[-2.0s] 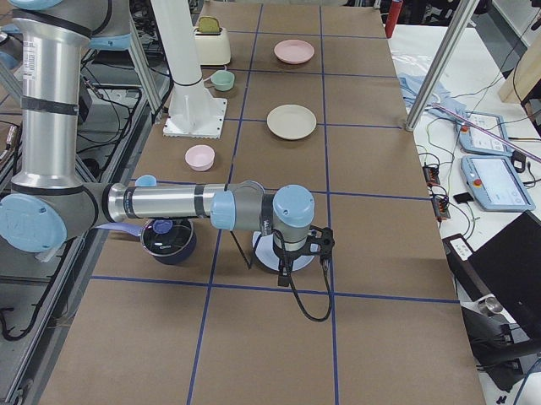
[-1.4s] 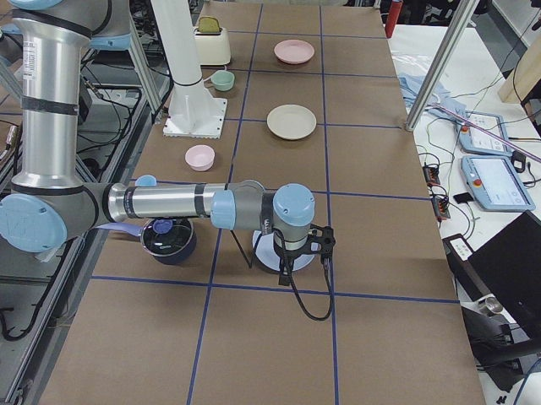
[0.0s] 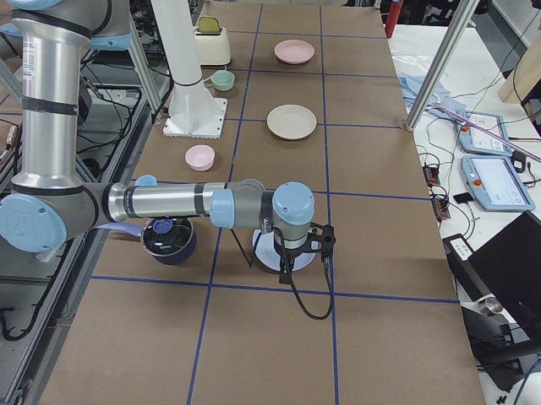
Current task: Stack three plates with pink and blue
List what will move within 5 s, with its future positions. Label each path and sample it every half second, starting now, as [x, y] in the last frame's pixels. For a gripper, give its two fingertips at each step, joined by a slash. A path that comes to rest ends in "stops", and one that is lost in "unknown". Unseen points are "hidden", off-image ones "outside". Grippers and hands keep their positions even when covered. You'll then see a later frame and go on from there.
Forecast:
pink plate: [294, 51] [294, 51] [294, 51] [294, 51] [294, 51] [287, 51] [289, 47] [296, 47] [304, 48] [306, 53] [305, 60]
robot's left gripper: outside [308, 6]/[306, 12] [294, 29]/[294, 33] [288, 40]/[287, 45] [286, 44]/[286, 47] [286, 45]/[286, 45] [289, 37]/[289, 37] [298, 32]/[298, 32] [300, 39]/[300, 39] [299, 51]/[300, 51] [298, 57]/[298, 57]
robot's right gripper: [289, 247]/[286, 277] [293, 245]/[290, 275] [297, 243]/[295, 273] [298, 243]/[296, 272] [301, 240]/[298, 270] [302, 239]/[298, 268] [304, 233]/[302, 262] [303, 225]/[303, 252] [300, 248]/[302, 274] [290, 257]/[292, 282] [286, 266]/[287, 283]

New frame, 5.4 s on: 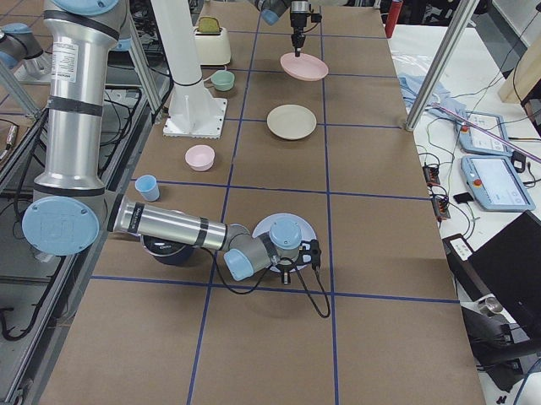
pink plate: [304, 67] [298, 84] [293, 101] [291, 115] [291, 120] stops
blue plate: [284, 242] [286, 230] [288, 217] [290, 205] [293, 199] [305, 166] [310, 139] [305, 120] [300, 111] [296, 115] [292, 118]
robot's left gripper: [297, 59]/[297, 59] [294, 69]/[295, 69] [284, 90]/[284, 90] [282, 102]/[282, 102] [281, 102]/[284, 104] [288, 87]/[294, 90] [300, 68]/[305, 73] [309, 53]/[312, 58] [311, 48]/[314, 53] stops
robot's right gripper: [285, 271]/[285, 275] [283, 257]/[284, 258] [289, 245]/[289, 246] [291, 234]/[291, 236] [293, 230]/[293, 231] [305, 200]/[305, 201] [309, 157]/[309, 158] [303, 132]/[302, 133] [292, 128]/[292, 129] [287, 131]/[287, 132] [290, 127]/[289, 137]

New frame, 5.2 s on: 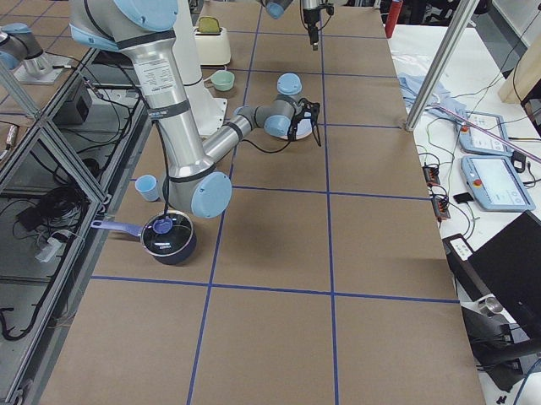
robot's left gripper: [312, 47]/[314, 52] [321, 29]/[321, 37] [330, 0]/[327, 10] outside outside outside stops
robot's right gripper: [296, 126]/[293, 139] [315, 147]/[314, 165] [320, 195]/[327, 216] [308, 228]/[317, 253] [294, 246]/[301, 273] [293, 252]/[296, 281] [294, 253]/[294, 282] [294, 256]/[294, 285] [296, 254]/[295, 284] [293, 255]/[291, 286] [291, 256]/[288, 287]

